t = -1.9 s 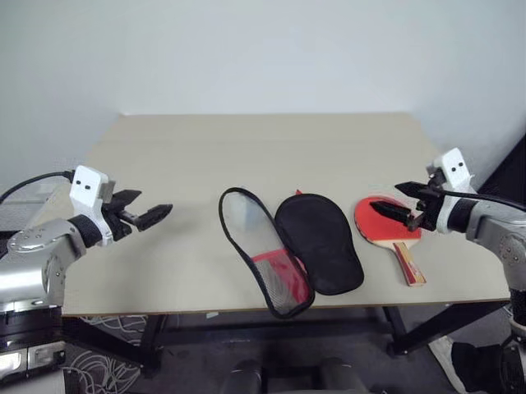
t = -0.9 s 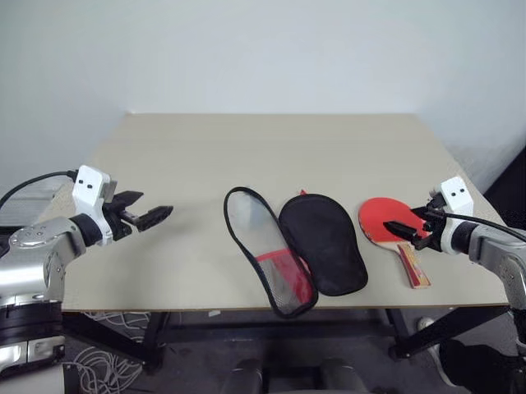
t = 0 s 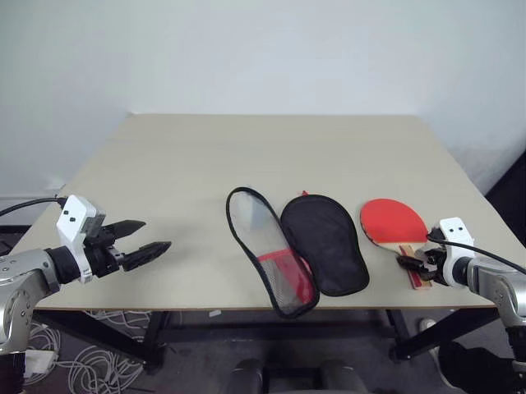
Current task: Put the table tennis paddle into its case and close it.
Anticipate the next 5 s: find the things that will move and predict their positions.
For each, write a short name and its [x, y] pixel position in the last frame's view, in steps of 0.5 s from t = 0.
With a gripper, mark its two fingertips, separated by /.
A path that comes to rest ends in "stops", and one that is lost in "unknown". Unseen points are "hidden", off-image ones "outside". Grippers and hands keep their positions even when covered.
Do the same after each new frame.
red table tennis paddle: [394, 236] [382, 220] [355, 209] [324, 229] [320, 235] [321, 235] [321, 235] [323, 235] stops
red and black paddle case: [296, 250] [296, 250] [296, 250] [296, 250] [296, 250] [296, 250] [296, 250] [316, 241] [326, 243] stops
left gripper: [146, 223]/[171, 243] [166, 222]/[178, 254] [180, 224]/[186, 262] [184, 226]/[190, 263] [185, 228]/[191, 265] [187, 233]/[193, 266] [203, 239]/[206, 252] [272, 222]/[274, 227] [301, 233]/[303, 237] [307, 259]/[309, 263] [320, 277]/[322, 282]
right gripper: [422, 253]/[397, 259] [402, 239]/[385, 243] [373, 231]/[360, 234] [346, 251]/[334, 254] [342, 255]/[329, 259] [351, 229]/[324, 239] [391, 179]/[371, 206] [392, 167]/[373, 198] [391, 163]/[370, 193] [386, 164]/[365, 194] [379, 168]/[358, 196]

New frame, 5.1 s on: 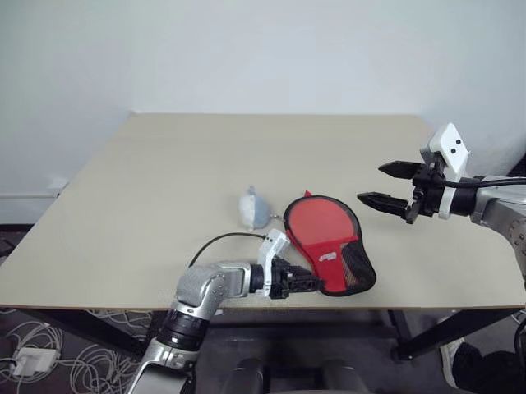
red table tennis paddle: [325, 236] [332, 236] [330, 237] [330, 246] [329, 271] [335, 275] [331, 275] stops
red and black paddle case: [330, 245] [337, 245] [335, 246] [334, 257] [334, 284] [342, 288] [337, 288] stops
blue and white plush zipper charm: [254, 210] [261, 210] [260, 210] [262, 212] [273, 223] [275, 230] [275, 229] stops
left gripper: [322, 281]/[325, 286] [338, 271]/[338, 275] [328, 274]/[328, 278] [323, 288]/[323, 292] [319, 317]/[318, 322] [334, 322]/[333, 327] [328, 311]/[329, 320] [330, 260]/[348, 286] [334, 265]/[343, 282] [331, 265]/[335, 270] [331, 265]/[335, 270]
right gripper: [378, 168]/[357, 196] [374, 170]/[352, 197] [371, 168]/[349, 195] [365, 170]/[344, 197] [359, 176]/[339, 203] [355, 176]/[336, 204] [346, 172]/[327, 199] [332, 151]/[313, 174] [297, 161]/[282, 183] [275, 199]/[266, 222] [265, 219]/[257, 236]

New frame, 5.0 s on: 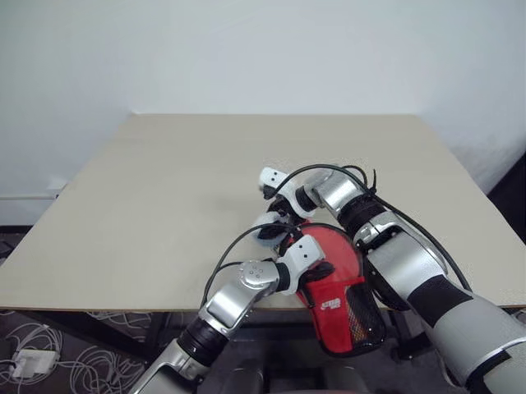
blue and white plush zipper charm: [271, 229] [269, 228] [266, 218] [276, 204] [298, 193] [330, 193] [363, 204] [389, 220] [405, 231] [399, 240] [401, 240]
right gripper: [265, 219]/[257, 236] [267, 221]/[262, 230] [263, 212]/[260, 218] [272, 198]/[269, 204] [294, 187]/[291, 193] [327, 187]/[324, 193] [362, 196]/[359, 203] [387, 211]/[385, 218] [401, 222]/[401, 230] [417, 204]/[399, 228] [417, 198]/[395, 215]

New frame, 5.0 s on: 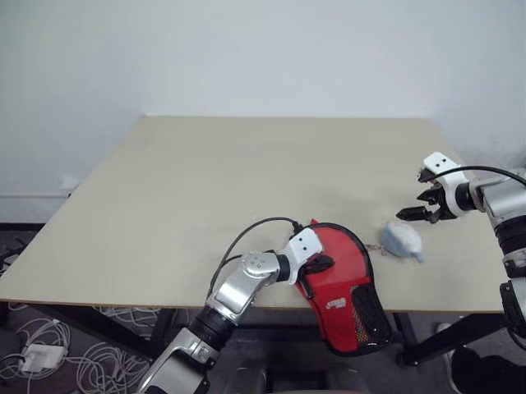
blue and white plush zipper charm: [401, 240] [398, 249] [397, 249] [397, 248] [397, 249] [399, 252] [417, 271] [426, 292] [432, 316] [446, 343] [450, 364]
right gripper: [417, 198]/[395, 215] [415, 216]/[397, 234] [410, 221]/[393, 239] [404, 229]/[387, 247] [399, 237]/[389, 247] [401, 244]/[394, 251] [419, 262]/[413, 270] [427, 281]/[422, 293] [433, 301]/[431, 318] [444, 326]/[448, 347] [448, 345]/[455, 368]

